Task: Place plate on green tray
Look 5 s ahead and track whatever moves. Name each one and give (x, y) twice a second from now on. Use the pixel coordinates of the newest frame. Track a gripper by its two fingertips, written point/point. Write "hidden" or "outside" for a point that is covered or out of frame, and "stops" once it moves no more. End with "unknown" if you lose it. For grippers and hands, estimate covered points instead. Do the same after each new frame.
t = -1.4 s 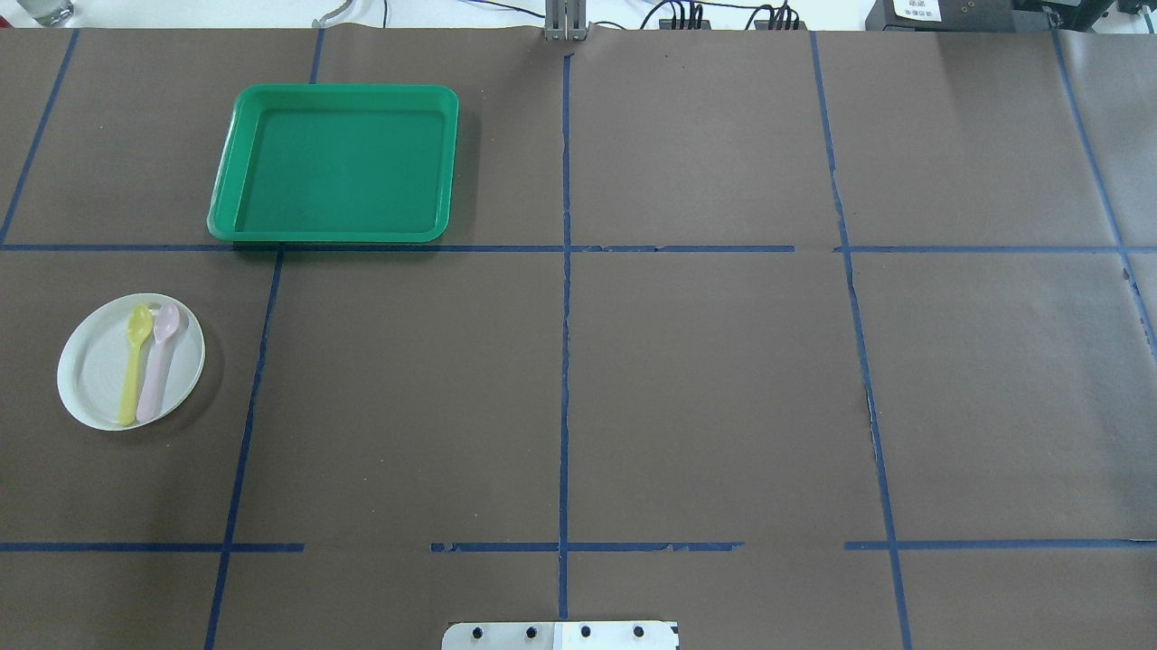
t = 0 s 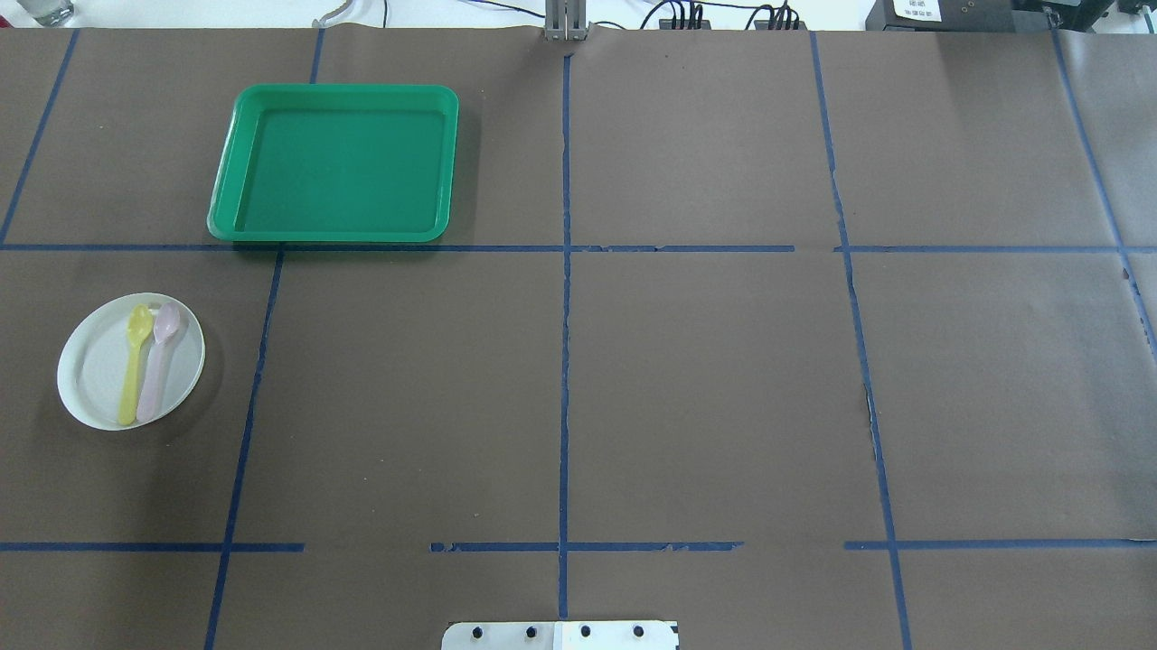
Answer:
white plate: (130, 361) (130, 361) (130, 361) (130, 361) (169, 350) (241, 311) (301, 250) (318, 202) (334, 153) (345, 155) (345, 155)
yellow plastic spoon: (134, 359) (134, 359) (134, 359) (134, 359) (174, 348) (245, 309) (302, 248) (317, 201) (331, 153) (342, 155) (344, 155)
pink plastic spoon: (157, 358) (157, 358) (157, 358) (157, 358) (197, 348) (269, 309) (327, 247) (340, 197) (353, 146) (365, 148) (365, 148)
robot's left gripper: outside (17, 355)/(79, 348) (34, 372)/(90, 366) (52, 378)/(89, 374) (94, 366)/(96, 366) (172, 324)/(174, 323) (241, 262)/(243, 261) (265, 212)/(266, 211) (274, 187)/(275, 186) (278, 178)/(283, 174) (236, 180)/(267, 155)

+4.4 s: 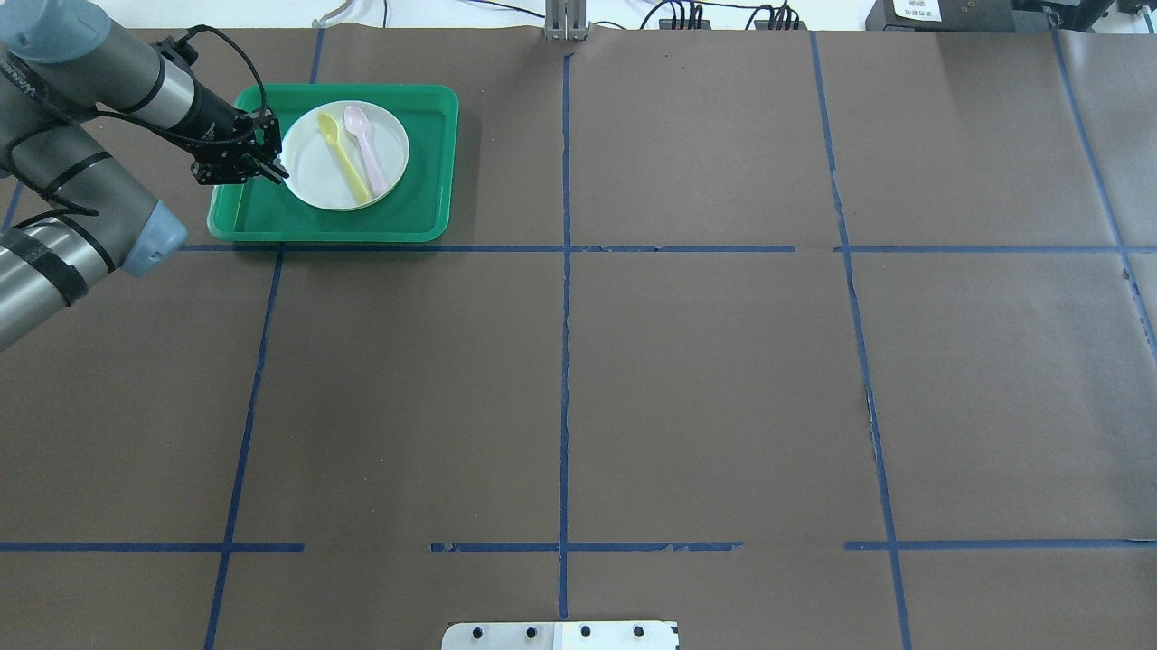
robot's left gripper: (278, 178)/(282, 175) (248, 180)/(278, 156) (105, 199)/(141, 184) outside outside outside outside outside stops

